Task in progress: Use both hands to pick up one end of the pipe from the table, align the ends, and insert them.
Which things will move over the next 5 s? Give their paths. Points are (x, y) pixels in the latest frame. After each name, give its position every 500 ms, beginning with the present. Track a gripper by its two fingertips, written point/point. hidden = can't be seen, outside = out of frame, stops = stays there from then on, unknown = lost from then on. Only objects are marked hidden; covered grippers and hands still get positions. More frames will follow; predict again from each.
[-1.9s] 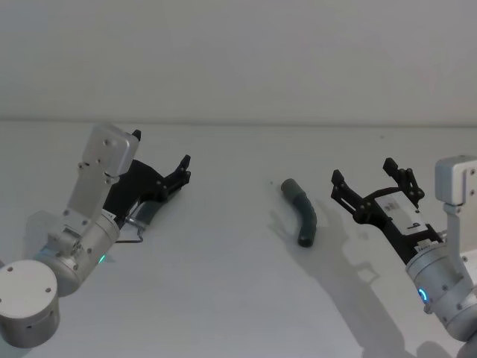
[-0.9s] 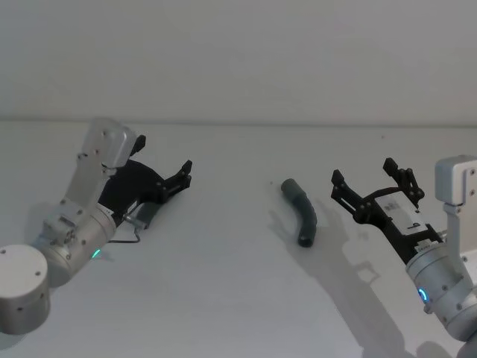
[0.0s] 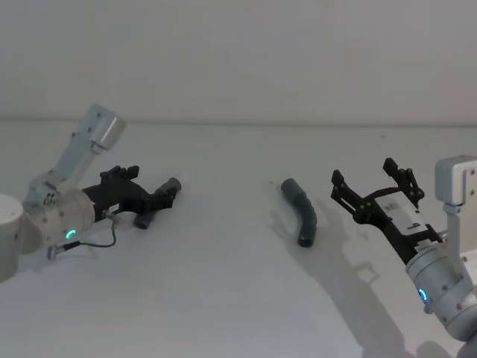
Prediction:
robot's left gripper: (138, 167)/(174, 189) (142, 168)/(175, 190) (145, 170)/(178, 190) (149, 174)/(181, 195) (155, 175)/(186, 196) (164, 179)/(182, 191) (167, 182)/(178, 189) stops
robot's right gripper: (336, 174)/(386, 162) (336, 174)/(386, 162) (336, 174)/(386, 162) (336, 174)/(386, 162) (336, 174)/(386, 162) (336, 174)/(386, 162) (336, 174)/(386, 162) (336, 174)/(386, 162) (325, 181)/(372, 166) (306, 199)/(348, 180) (296, 204)/(335, 185)

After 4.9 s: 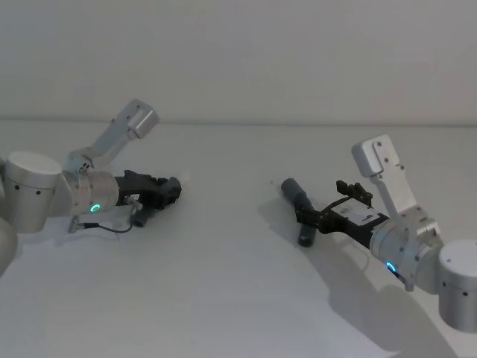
gray hose with white connector: (158, 199) (158, 199) (158, 199) (158, 199) (158, 199) (158, 199) (158, 199) (158, 199) (161, 188) (167, 171) (177, 159)
gray hose with wide socket: (303, 211) (303, 211) (303, 211) (303, 211) (303, 211) (303, 211) (301, 211) (301, 211) (301, 197) (305, 182) (316, 182)
robot's left gripper: (167, 182)/(178, 189) (167, 182)/(178, 189) (167, 182)/(178, 189) (167, 182)/(178, 189) (167, 182)/(178, 189) (167, 182)/(178, 189) (167, 182)/(178, 189) (167, 182)/(178, 189) (169, 176)/(180, 183) (176, 153)/(187, 162) (193, 142)/(202, 155)
robot's right gripper: (297, 204)/(337, 184) (290, 208)/(329, 189) (284, 208)/(323, 193) (283, 207)/(321, 197) (282, 211)/(320, 202) (288, 210)/(313, 204) (295, 210)/(306, 207) (295, 210)/(306, 207) (294, 202)/(305, 199) (296, 176)/(307, 171) (310, 177)/(320, 171)

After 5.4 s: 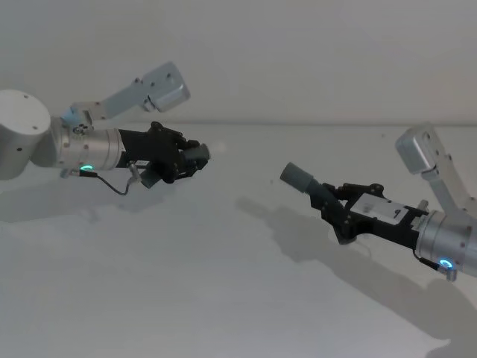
gray hose with white connector: (181, 160) (186, 173) (191, 190) (195, 196) (199, 199) (203, 197) (206, 194) (207, 192) (208, 190) stops
gray hose with wide socket: (322, 199) (317, 212) (310, 222) (305, 230) (303, 231) (304, 229) (305, 227) (307, 224) (306, 221) (304, 219) (301, 219)
robot's left gripper: (199, 145)/(205, 160) (208, 161)/(210, 178) (216, 181)/(216, 199) (222, 188)/(220, 206) (226, 191)/(224, 209) (230, 189)/(228, 207) (234, 186)/(232, 204) (233, 183)/(231, 200) (233, 181)/(231, 199) (236, 182)/(234, 199) (237, 183)/(235, 201)
robot's right gripper: (313, 199)/(322, 190) (308, 214)/(316, 203) (302, 223)/(309, 212) (297, 234)/(303, 222) (296, 235)/(302, 223) (295, 233)/(301, 221) (296, 230)/(302, 219) (298, 227)/(305, 216) (297, 224)/(304, 213) (294, 221)/(301, 210) (290, 222)/(297, 212)

